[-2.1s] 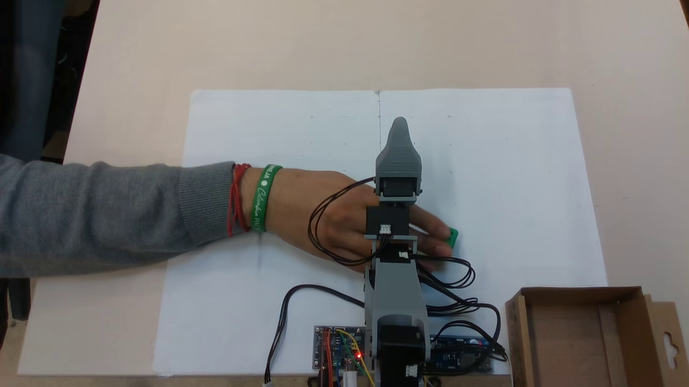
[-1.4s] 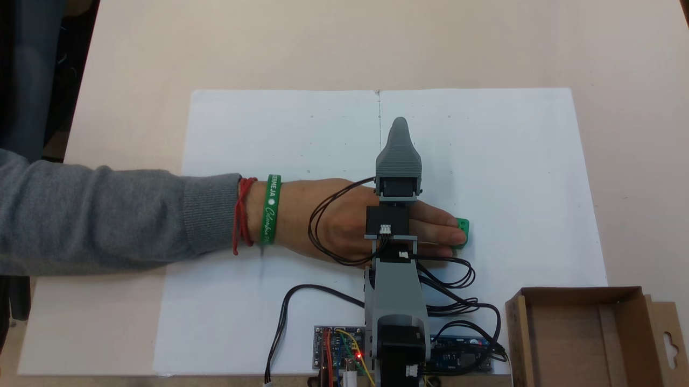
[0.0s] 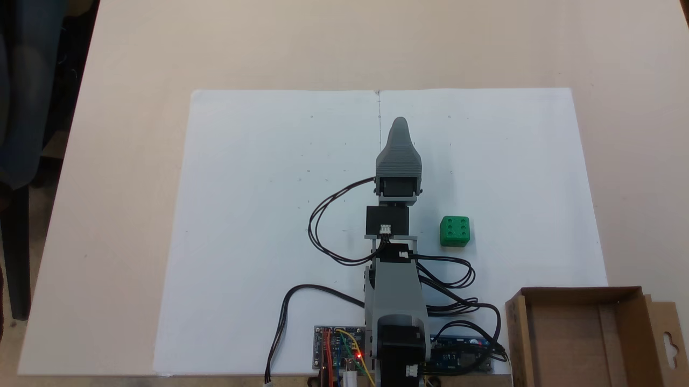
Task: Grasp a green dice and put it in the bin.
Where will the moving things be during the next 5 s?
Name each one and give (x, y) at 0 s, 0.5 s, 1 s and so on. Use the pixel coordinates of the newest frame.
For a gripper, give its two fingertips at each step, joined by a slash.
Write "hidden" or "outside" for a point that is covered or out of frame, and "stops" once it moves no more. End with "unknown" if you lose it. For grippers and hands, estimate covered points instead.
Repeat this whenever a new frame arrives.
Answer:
grey robot gripper: (401, 118)/(397, 128) (397, 118)/(394, 128) (400, 118)/(397, 128) (412, 118)/(408, 130) (425, 118)/(420, 133) (445, 127)/(435, 147) (471, 162)/(453, 187) (461, 208)/(446, 222) (461, 223)/(447, 233) (467, 222)/(451, 234) (459, 231)/(443, 244)

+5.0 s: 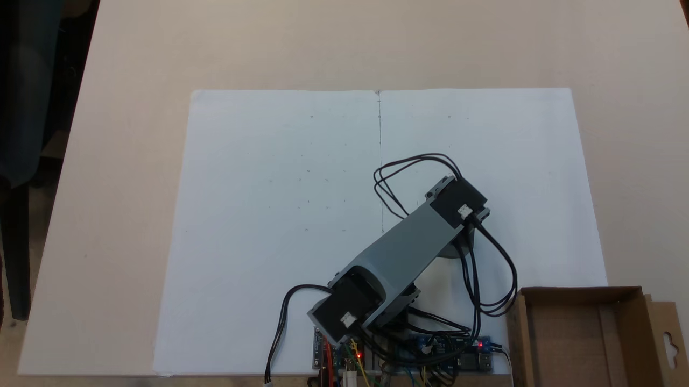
grey robot gripper: (459, 231)/(442, 244) (464, 229)/(445, 245) (466, 226)/(446, 244) (466, 225)/(446, 242) (466, 223)/(446, 239) (465, 224)/(447, 236) (483, 212)/(464, 225) (541, 173)/(521, 187) (631, 210)/(605, 218) (640, 287)/(613, 285) (655, 304)/(611, 300)

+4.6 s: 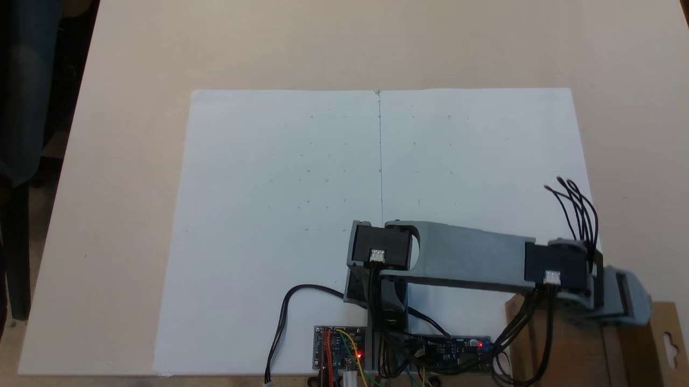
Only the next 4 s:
grey robot gripper: (639, 303)/(613, 300) (658, 304)/(611, 301) (631, 271)/(580, 271) (534, 184)/(505, 196) (437, 98)/(430, 120) (411, 102)/(408, 121) (402, 128)/(400, 141) (399, 129)/(397, 139) (401, 119)/(396, 132)

